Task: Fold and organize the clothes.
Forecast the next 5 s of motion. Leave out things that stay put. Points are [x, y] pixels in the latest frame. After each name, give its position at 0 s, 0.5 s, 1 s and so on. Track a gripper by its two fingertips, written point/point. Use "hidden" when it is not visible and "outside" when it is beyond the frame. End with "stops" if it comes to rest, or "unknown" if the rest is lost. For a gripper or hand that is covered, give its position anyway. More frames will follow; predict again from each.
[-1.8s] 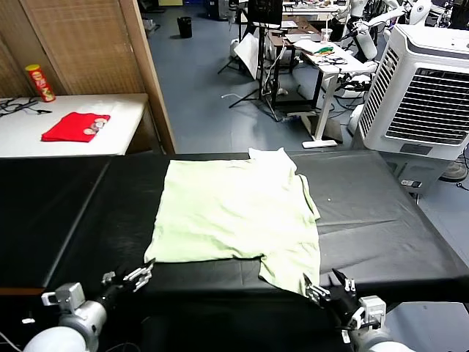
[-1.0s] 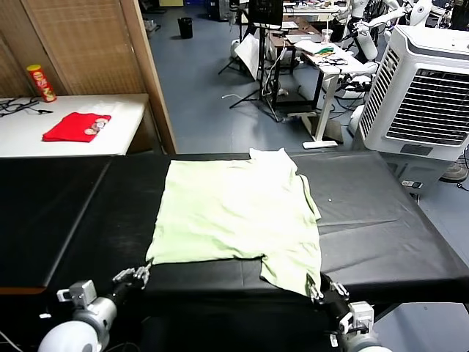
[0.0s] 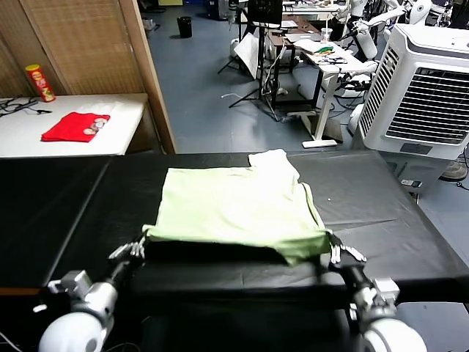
light green shirt: [240, 205] [238, 202] [236, 199] [235, 199] [235, 199] [239, 211] [238, 220] [235, 228] stops
robot's left gripper: [148, 228]/[150, 227] [150, 214]/[152, 213] [146, 214]/[154, 213] [140, 231]/[165, 229] [153, 236]/[161, 235] [151, 247]/[154, 247] [144, 272]/[146, 272] [130, 262]/[158, 264] [143, 196]/[169, 196] [157, 186]/[180, 185] [159, 191]/[181, 190]
robot's right gripper: [322, 211]/[320, 212] [304, 201]/[302, 201] [318, 205]/[297, 210] [317, 226]/[296, 232] [310, 236]/[308, 237] [323, 254]/[321, 255] [319, 272]/[308, 275] [341, 229]/[311, 235] [320, 173]/[295, 177] [299, 170]/[277, 173] [295, 174]/[274, 176]

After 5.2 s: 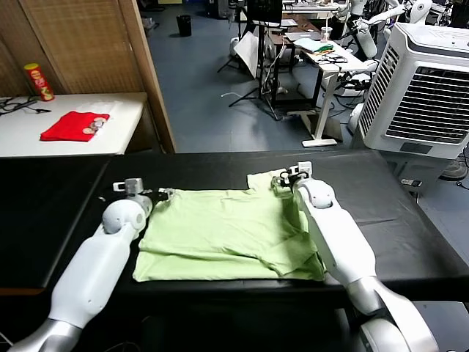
light green shirt: [234, 232] [234, 230] [233, 229] [231, 237] [229, 246] stops
robot's left gripper: [161, 191]/[178, 190] [169, 192]/[171, 192] [161, 187]/[163, 187] [147, 216]/[149, 217] [142, 240]/[145, 241] [134, 239]/[159, 244] [141, 229]/[166, 229] [150, 231]/[152, 231] [144, 225]/[155, 225] [130, 238]/[157, 236] [144, 253]/[157, 252]
robot's right gripper: [291, 176]/[273, 178] [284, 166]/[282, 167] [300, 181]/[298, 182] [300, 216]/[298, 217] [301, 232]/[298, 233] [322, 211]/[296, 217] [304, 205]/[281, 212] [296, 207]/[294, 208] [308, 212]/[285, 216] [315, 214]/[288, 219] [316, 214]/[289, 220]

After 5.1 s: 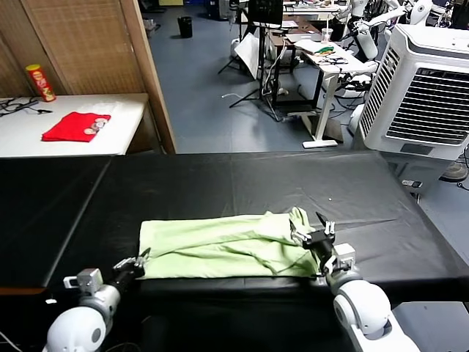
light green shirt: [228, 247] [182, 242] [182, 241] [197, 241] [198, 242] [198, 242] [198, 242] [198, 241] [167, 234] [127, 225] [116, 221]
robot's left gripper: [148, 252]/[155, 252] [105, 234]/[108, 234] [130, 231]/[133, 231] [202, 230]/[205, 230] [212, 232]/[219, 232] [190, 229]/[215, 227] [151, 232]/[178, 229] [151, 238]/[174, 232] [160, 237]/[164, 235] [114, 223]/[117, 223] [79, 190]/[83, 191]
robot's right gripper: [315, 214]/[289, 219] [318, 216]/[291, 221] [320, 222]/[293, 226] [331, 234]/[302, 237] [323, 235]/[295, 238] [280, 220]/[254, 228] [243, 219]/[219, 233] [255, 207]/[229, 217] [264, 206]/[236, 215] [280, 213]/[251, 221] [281, 220]/[252, 228]

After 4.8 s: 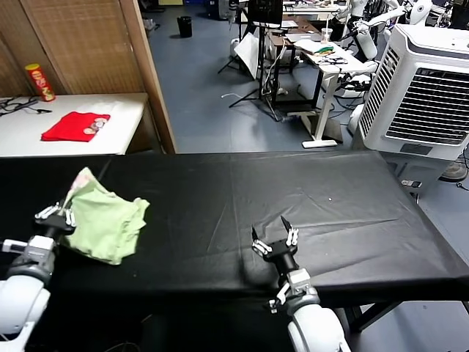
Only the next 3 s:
light green shirt: [103, 219] [135, 224] [161, 235] [171, 241] [180, 237] [195, 230] [204, 226]
robot's left gripper: [73, 202]/[76, 203] [134, 202]/[137, 202] [203, 231]/[221, 238] [179, 222]/[208, 232] [167, 230]/[197, 237] [155, 232]/[186, 237] [155, 246]/[185, 251]
robot's right gripper: [281, 218]/[252, 226] [286, 225]/[257, 232] [284, 228]/[256, 232] [238, 238]/[214, 238] [219, 233]/[213, 233] [251, 198]/[241, 206] [298, 229]/[270, 241]

